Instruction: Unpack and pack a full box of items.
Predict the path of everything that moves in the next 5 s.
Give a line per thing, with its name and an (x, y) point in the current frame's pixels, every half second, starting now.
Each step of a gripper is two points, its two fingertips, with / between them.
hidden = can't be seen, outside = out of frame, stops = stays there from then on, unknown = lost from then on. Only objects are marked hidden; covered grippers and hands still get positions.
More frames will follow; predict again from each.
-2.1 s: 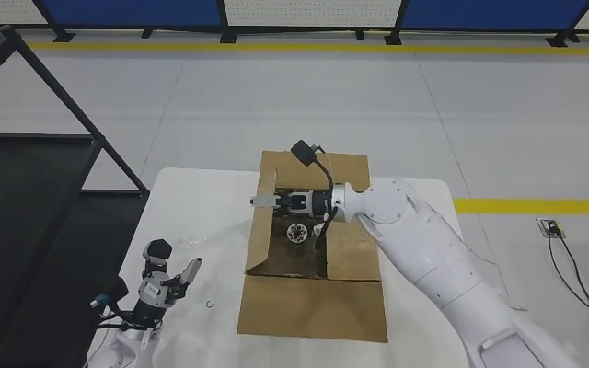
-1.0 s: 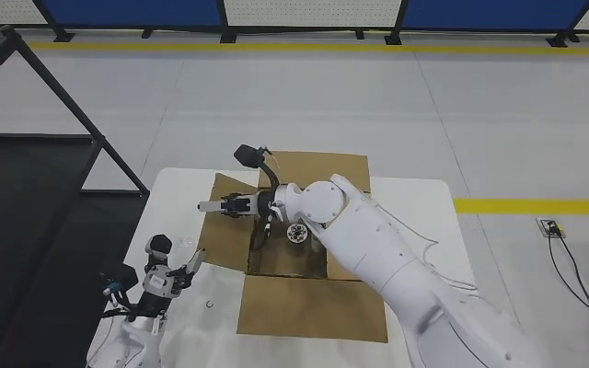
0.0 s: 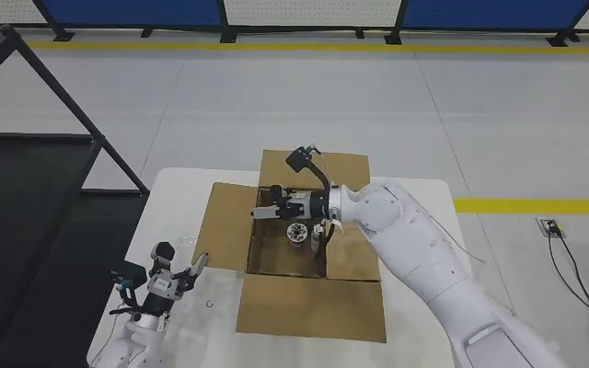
robot's left gripper: (162, 242)/(208, 255) (165, 242)/(210, 255) (170, 242)/(215, 256) (167, 243)/(213, 257) (153, 239)/(201, 256) (124, 239)/(172, 252) (101, 249)/(147, 256) (99, 251)/(142, 256) (106, 250)/(149, 257) (104, 249)/(147, 259) (110, 230)/(161, 256)
robot's right gripper: (253, 215)/(272, 195) (254, 215)/(273, 194) (259, 228)/(273, 196) (260, 228)/(274, 196) (260, 228)/(274, 196) (248, 234)/(265, 204) (215, 242)/(240, 212) (203, 247)/(231, 219) (197, 250)/(226, 223) (202, 246)/(226, 218) (225, 227)/(245, 190)

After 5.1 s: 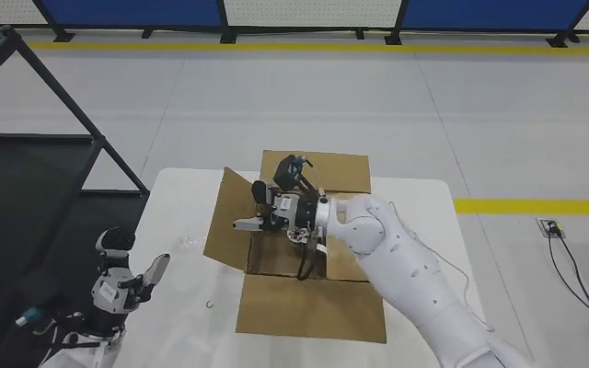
robot's left gripper: (115, 227)/(168, 257) (190, 223)/(244, 275) (252, 232)/(302, 290) (257, 228)/(304, 283) (315, 225)/(349, 263) (312, 230)/(346, 259) (318, 247)/(353, 260) (329, 245)/(361, 254) (332, 239)/(360, 246) (347, 227)/(377, 238) (363, 225)/(398, 239)
robot's right gripper: (235, 227)/(255, 187) (310, 270)/(338, 212) (351, 283)/(379, 229) (352, 284)/(380, 227) (384, 328)/(409, 248) (378, 323)/(405, 247) (382, 318)/(407, 247) (381, 318)/(407, 247) (382, 315)/(407, 244) (402, 294)/(422, 251) (391, 294)/(403, 264)

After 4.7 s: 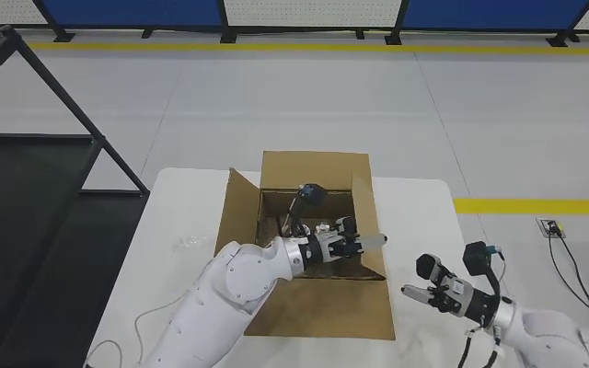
robot's left gripper: (354, 225)/(386, 238) (366, 226)/(403, 240) (372, 225)/(411, 239) (380, 227)/(419, 243) (390, 230)/(430, 243) (396, 230)/(434, 238) (400, 239)/(440, 245) (404, 238)/(445, 243) (396, 226)/(435, 234) (319, 213)/(354, 235) (227, 224)/(247, 259)
robot's right gripper: (402, 291)/(419, 259) (385, 300)/(394, 268) (369, 312)/(375, 274) (390, 305)/(395, 264) (452, 327)/(453, 269) (447, 330)/(447, 270) (439, 344)/(433, 280) (414, 327)/(425, 280) (405, 300)/(423, 266) (399, 289)/(419, 259) (385, 265)/(410, 244)

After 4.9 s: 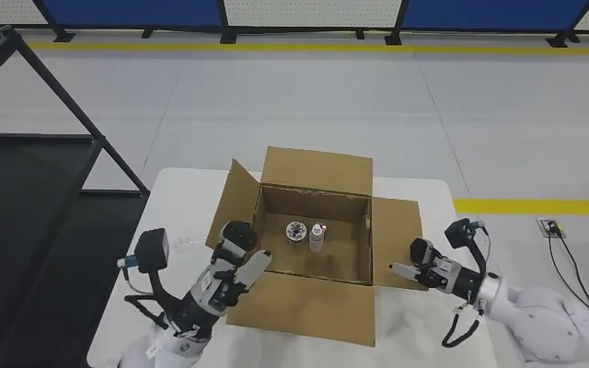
small white bottle: (317, 237) (317, 237) (317, 237) (316, 237) (316, 237) (316, 237) (315, 237) (312, 235) (310, 233) (335, 215) (393, 195)
robot's left gripper: (244, 222)/(267, 255) (181, 236)/(184, 280) (182, 243)/(175, 291) (194, 243)/(185, 290) (169, 244)/(151, 289) (132, 273)/(100, 321) (149, 277)/(119, 323) stops
robot's right gripper: (390, 268)/(414, 244) (375, 257)/(403, 240) (366, 249)/(392, 239) (361, 243)/(387, 235) (336, 247)/(370, 217) (300, 258)/(340, 224) (295, 244)/(336, 218) (301, 244)/(331, 225) (303, 237)/(315, 228) (308, 226)/(322, 215) (415, 171)/(434, 167)

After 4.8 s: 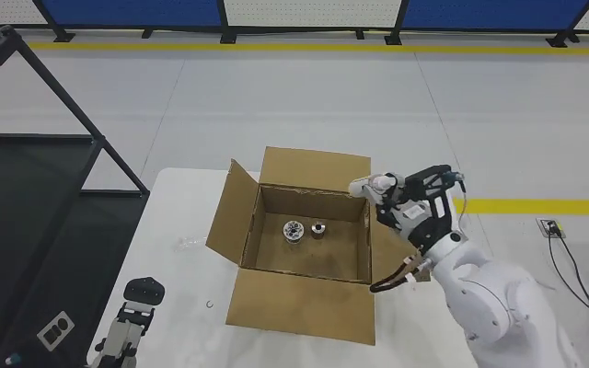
small white bottle: (375, 189) (420, 205) (464, 222) (459, 234) hidden hidden hidden (452, 239) stops
robot's left gripper: (149, 277)/(119, 324) (149, 277)/(119, 323) (149, 277)/(119, 323) (149, 277)/(119, 323) (149, 277)/(119, 324) (149, 276)/(119, 323) (111, 282)/(71, 336) (97, 299)/(51, 352) stops
robot's right gripper: (363, 186)/(381, 178) (461, 182)/(480, 183) (468, 217)/(484, 220) (454, 229)/(471, 231) (444, 234)/(463, 236) (436, 217)/(488, 221) (359, 249)/(415, 210) (295, 263)/(339, 223) (294, 239)/(337, 216) (295, 238)/(339, 216) (300, 237)/(341, 216)

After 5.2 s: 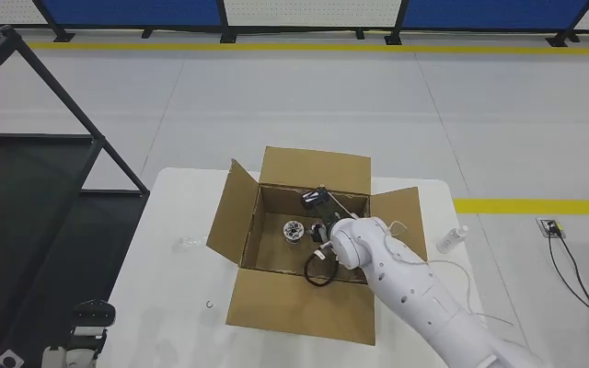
small metal cylinder: (318, 230) (318, 230) (315, 228) (327, 215) (359, 202) (397, 216) (430, 247) (449, 266) stops
robot's right gripper: (305, 233)/(338, 218) (309, 232)/(328, 223) (307, 226)/(318, 221) (316, 216)/(328, 211) (339, 198)/(354, 194) (417, 203)/(432, 204) (447, 246)/(462, 249) (440, 263)/(453, 266) (439, 264)/(452, 267) (433, 260)/(457, 266) (439, 237)/(491, 253)

